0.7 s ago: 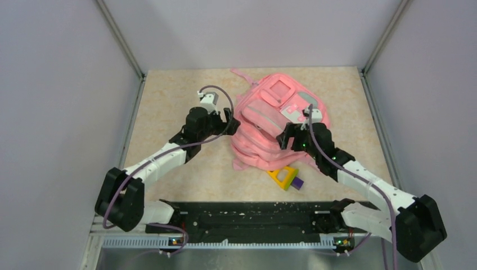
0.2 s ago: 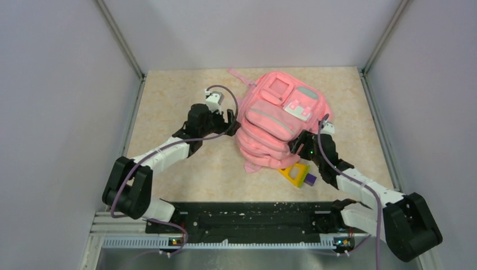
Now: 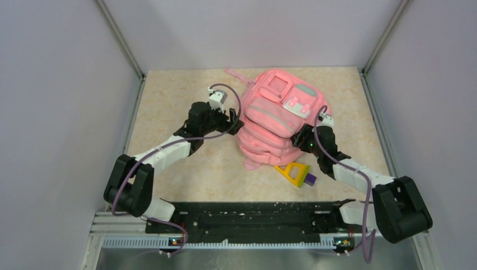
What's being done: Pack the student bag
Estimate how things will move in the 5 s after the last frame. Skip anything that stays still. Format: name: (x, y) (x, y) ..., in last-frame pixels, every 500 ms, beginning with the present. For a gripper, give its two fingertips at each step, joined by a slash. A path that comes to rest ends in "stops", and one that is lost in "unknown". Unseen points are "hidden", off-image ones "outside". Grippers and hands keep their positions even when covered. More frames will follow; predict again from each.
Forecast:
pink backpack: (282, 117) (280, 115) (279, 114) (280, 115) (278, 116) (273, 120) stops
yellow triangular toy with green and purple end: (296, 175) (296, 175) (296, 175) (296, 175) (299, 174) (305, 174) stops
robot's left gripper: (229, 118)/(243, 123) (238, 110)/(246, 114) (240, 112)/(246, 115) (244, 114)/(244, 114) (243, 126)/(243, 126) (244, 136)/(244, 136) (254, 142)/(254, 142) (240, 141)/(253, 141) (225, 134)/(237, 130) (226, 137)/(237, 133) (236, 138)/(238, 137)
robot's right gripper: (292, 137)/(302, 140) (292, 132)/(298, 133) (293, 132)/(298, 133) (293, 132)/(297, 132) (296, 132)/(298, 132) (295, 131)/(296, 132) (295, 131)/(296, 132) (292, 141)/(306, 142) (262, 156)/(274, 154) (246, 146)/(256, 143) (253, 142)/(254, 142)

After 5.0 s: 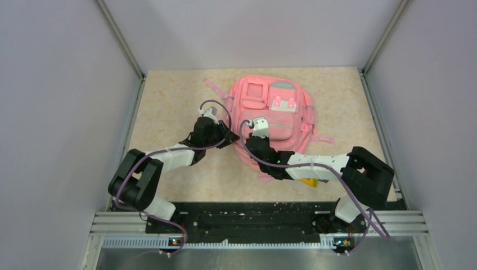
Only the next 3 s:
pink backpack: (271, 122) (266, 120) (265, 117) stops
robot's left gripper: (236, 138)/(238, 137) (225, 127)/(225, 127) (209, 122)/(220, 118) (226, 149)/(234, 146) (227, 144)/(227, 144) (206, 139)/(221, 135) (164, 115)/(184, 109)
robot's right gripper: (253, 142)/(254, 142) (269, 142)/(269, 142) (274, 139)/(274, 139) (272, 139)/(273, 139) (280, 134)/(280, 134) (279, 129)/(300, 126) (312, 105)/(337, 106)

